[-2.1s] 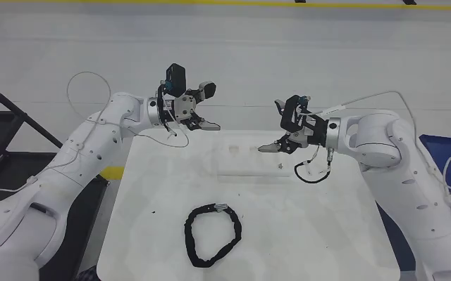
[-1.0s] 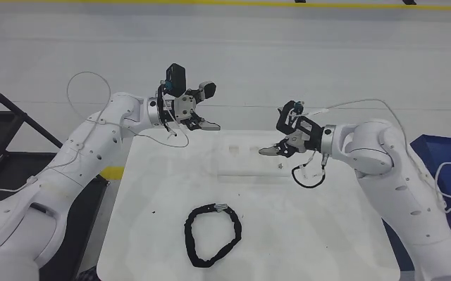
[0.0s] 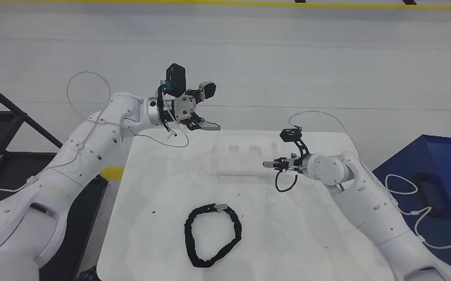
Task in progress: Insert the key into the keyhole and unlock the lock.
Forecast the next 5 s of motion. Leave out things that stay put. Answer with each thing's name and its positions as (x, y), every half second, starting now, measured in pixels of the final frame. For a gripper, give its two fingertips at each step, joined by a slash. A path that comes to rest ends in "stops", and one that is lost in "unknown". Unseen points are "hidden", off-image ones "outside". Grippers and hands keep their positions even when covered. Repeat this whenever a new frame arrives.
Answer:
small silver key: hidden hidden hidden hidden hidden hidden hidden (273, 158) (268, 149) (284, 138) (292, 132)
robot's right gripper: (262, 164)/(289, 160) (259, 161)/(286, 158) (257, 165)/(286, 162) (260, 166)/(288, 163) (272, 166)/(282, 166) (277, 166)/(280, 166) (278, 166)/(279, 166) (275, 159)/(275, 159) (269, 148)/(270, 148) (284, 138)/(285, 138) (295, 132)/(296, 132)

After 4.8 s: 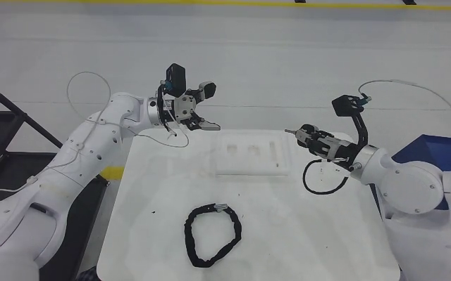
small silver key: (292, 132) (292, 132) (292, 132) (292, 132) (292, 132) (292, 132) (292, 132) (292, 132) (292, 132) (291, 136) (284, 153)
black chain lock: (213, 234) (213, 234) (213, 234) (213, 234) (213, 234) (213, 234) (213, 234) (213, 234) (213, 234) (215, 231) (221, 219)
robot's left gripper: (215, 86)/(220, 130) (217, 85)/(223, 131) (222, 133)/(220, 180) (220, 168)/(214, 210) (218, 182)/(209, 222) (218, 181)/(210, 221) (222, 189)/(216, 229) (220, 189)/(214, 227) (224, 199)/(221, 216) (226, 203)/(226, 204) (236, 192)/(236, 193)
robot's right gripper: (295, 132)/(296, 132) (295, 132)/(296, 132) (295, 132)/(296, 132) (295, 132)/(296, 132) (295, 132)/(296, 132) (295, 132)/(296, 132) (295, 132)/(296, 132) (295, 132)/(296, 132) (295, 132)/(296, 132) (295, 132)/(296, 132) (287, 147)/(288, 147)

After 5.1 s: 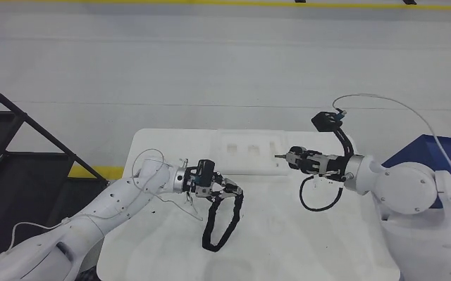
small silver key: (283, 157) (279, 164) (276, 171) (274, 176) (279, 172) (279, 171) (278, 170) stops
black chain lock: (223, 217) (233, 205) (242, 192) (252, 183) (259, 185) stops
robot's left gripper: (239, 190)/(238, 192) (252, 184)/(252, 186) (259, 173)/(259, 175) (259, 174)/(259, 175) (270, 175)/(270, 177) (268, 168)/(268, 170) (269, 169)/(269, 170) stops
robot's right gripper: (285, 156)/(285, 156) (274, 172)/(275, 172) (275, 175)/(276, 175) (274, 175)/(275, 175) (280, 171)/(281, 171) (282, 168)/(283, 167) (279, 167)/(280, 166) (278, 168)/(279, 168) (278, 168)/(279, 168) (277, 169)/(278, 169) (275, 170)/(276, 170)

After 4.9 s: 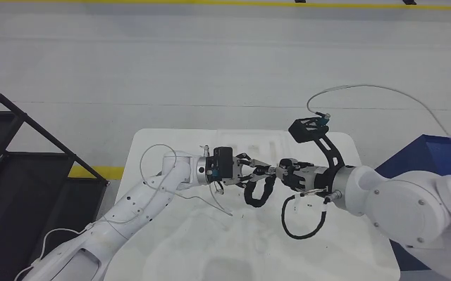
small silver key: (276, 171) (273, 173) (272, 172) (268, 174) (264, 176) (262, 179) (263, 184) (263, 185) (263, 185) (259, 191) (252, 200)
black chain lock: (260, 187) (259, 188) (252, 189) (248, 190) (245, 194) (243, 196) (243, 200) (243, 201) (244, 207) (240, 210) (235, 213)
robot's left gripper: (272, 170)/(272, 171) (273, 171)/(273, 173) (265, 172)/(265, 173) (263, 175)/(262, 177) (258, 180)/(257, 181) (257, 183)/(256, 184) (258, 188)/(258, 190) (258, 187)/(258, 189) (257, 187)/(256, 189) (246, 191)/(246, 192) (239, 200)/(238, 202)
robot's right gripper: (275, 170)/(276, 169) (268, 173)/(278, 170) (255, 201)/(285, 159) (258, 215)/(283, 168) (263, 218)/(275, 159) (265, 206)/(270, 168) (267, 185)/(268, 179) (264, 184)/(264, 183) (266, 184)/(267, 182) (262, 203)/(287, 159) (264, 203)/(291, 158)

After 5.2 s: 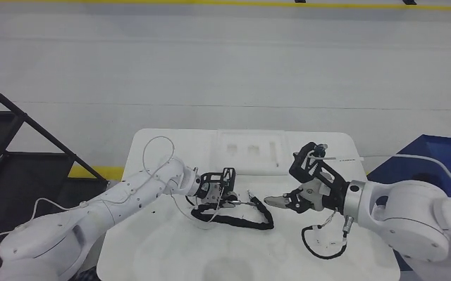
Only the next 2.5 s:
robot's left gripper: (236, 203)/(236, 204) (236, 195)/(233, 221) (234, 151)/(232, 189) (222, 105)/(223, 146) (214, 83)/(218, 125) (214, 80)/(218, 123)
robot's right gripper: (265, 204)/(291, 159) (263, 207)/(288, 162) (268, 192)/(287, 149) (285, 157)/(299, 116) (288, 141)/(300, 99) (288, 140)/(300, 99)

